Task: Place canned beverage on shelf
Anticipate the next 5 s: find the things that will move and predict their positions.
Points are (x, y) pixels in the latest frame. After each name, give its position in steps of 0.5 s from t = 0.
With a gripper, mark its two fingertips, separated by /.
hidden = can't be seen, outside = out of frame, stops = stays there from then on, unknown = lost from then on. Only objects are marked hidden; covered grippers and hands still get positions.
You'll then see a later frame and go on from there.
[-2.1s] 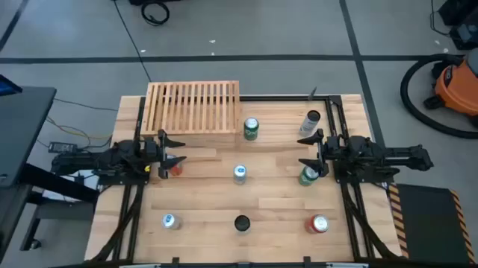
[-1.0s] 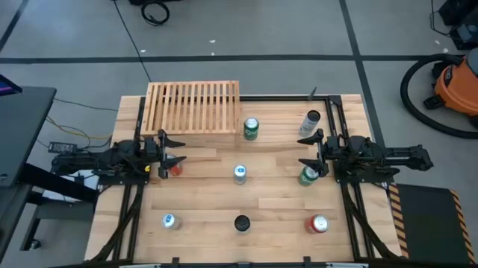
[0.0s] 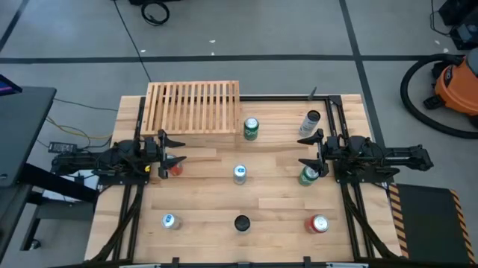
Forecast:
robot's right gripper: (299, 159)/(297, 141) (299, 159)/(297, 141) (298, 154)/(299, 135) (305, 148)/(305, 129) (305, 145)/(307, 124) (308, 114)/(322, 101) (309, 116)/(324, 106) (314, 116)/(330, 110) (309, 121)/(325, 114) (305, 121)/(322, 115) (302, 122)/(315, 117)

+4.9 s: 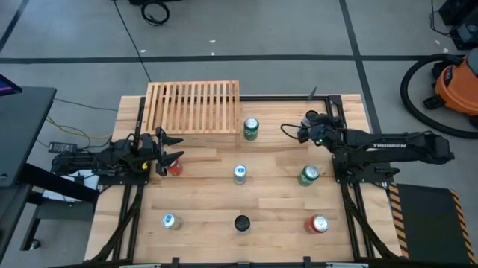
tall silver can with black lid: (308, 124) (305, 123) (296, 109) (276, 89) (249, 78) (236, 81) (228, 83) stops
robot's left gripper: (184, 140)/(184, 152) (184, 140)/(184, 152) (184, 140)/(184, 152) (182, 138)/(183, 149) (172, 128)/(174, 140) (171, 127)/(173, 138) (171, 127)/(173, 138) (171, 127)/(174, 138) (171, 127)/(174, 138) (173, 129)/(176, 140) (175, 132)/(178, 143)
robot's right gripper: (302, 122)/(316, 117) (301, 121)/(312, 117) (292, 107)/(303, 101) (272, 88)/(282, 80) (245, 79)/(254, 70) (227, 83)/(235, 73) (224, 86)/(232, 77) (222, 88)/(231, 77) (222, 91)/(231, 76) (223, 86)/(234, 70) (232, 83)/(243, 66)

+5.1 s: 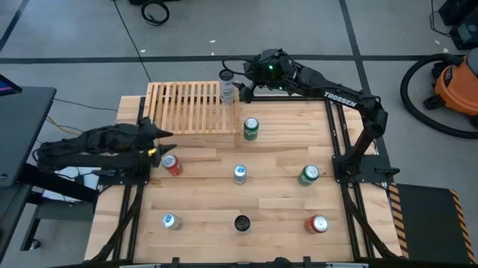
robot's left gripper: (174, 135)/(177, 146) (169, 140)/(175, 149) (163, 149)/(171, 157) (166, 150)/(174, 158) (172, 148)/(178, 157) (171, 148)/(178, 157) (167, 147)/(177, 160) (162, 150)/(174, 163) (163, 154)/(179, 163) (164, 161)/(183, 162) (162, 165)/(182, 164)
robot's right gripper: (233, 84)/(243, 67) (238, 88)/(248, 70) (247, 92)/(257, 74) (248, 95)/(259, 78) (242, 87)/(253, 70) (235, 74)/(248, 57) (233, 68)/(246, 51) (233, 68)/(246, 51) (233, 66)/(246, 50) (232, 66)/(246, 49) (234, 70)/(246, 53)

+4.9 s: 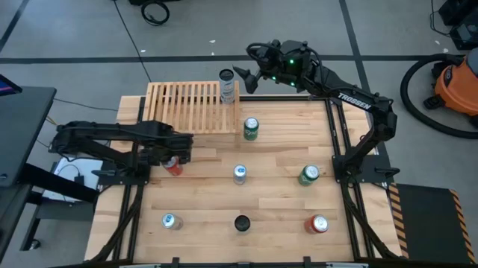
red soda can: (173, 165) (174, 164) (176, 162) (176, 162) (176, 162) (176, 162) (176, 163) (176, 163) (178, 167) (184, 159) (192, 134)
robot's left gripper: (161, 165)/(180, 164) (166, 166)/(186, 164) (168, 166)/(187, 162) (168, 165)/(186, 159) (166, 163)/(184, 156) (164, 161)/(182, 155) (167, 166)/(183, 161) (169, 166)/(184, 162) (171, 165)/(186, 165) (176, 156)/(190, 158) (183, 130)/(195, 132)
robot's right gripper: (233, 69)/(246, 51) (235, 73)/(247, 55) (236, 76)/(247, 56) (236, 77)/(247, 57) (237, 79)/(248, 60) (238, 81)/(249, 62) (238, 81)/(249, 62) (239, 82)/(249, 63) (240, 83)/(251, 64) (243, 84)/(254, 64) (244, 85)/(255, 66)

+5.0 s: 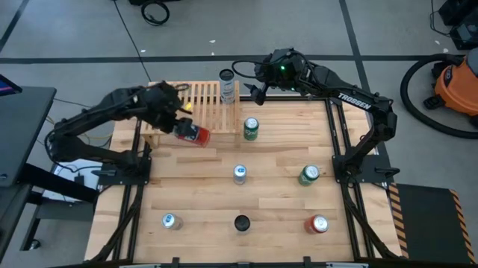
red soda can: (192, 134) (193, 121) (194, 109) (196, 96) (197, 96) (198, 97) (201, 96) (202, 95) stops
robot's left gripper: (183, 130)/(195, 132) (178, 109)/(190, 113) (182, 94)/(195, 99) (188, 91)/(199, 99) (188, 87)/(196, 99) (194, 87)/(195, 103) (195, 87)/(196, 102) (198, 85)/(199, 100) stops
robot's right gripper: (244, 85)/(255, 66) (245, 85)/(256, 66) (249, 88)/(260, 70) (247, 90)/(259, 73) (245, 93)/(257, 77) (244, 93)/(257, 77) (244, 93)/(257, 78) (242, 98)/(254, 82) stops

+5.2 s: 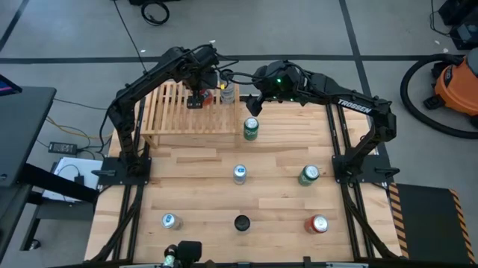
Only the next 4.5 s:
robot's left gripper: (201, 84)/(201, 100) (200, 84)/(201, 100) (200, 84)/(201, 100) (201, 85)/(201, 101) (200, 82)/(200, 101) (199, 74)/(200, 94) (198, 73)/(201, 93) (202, 71)/(207, 91) stops

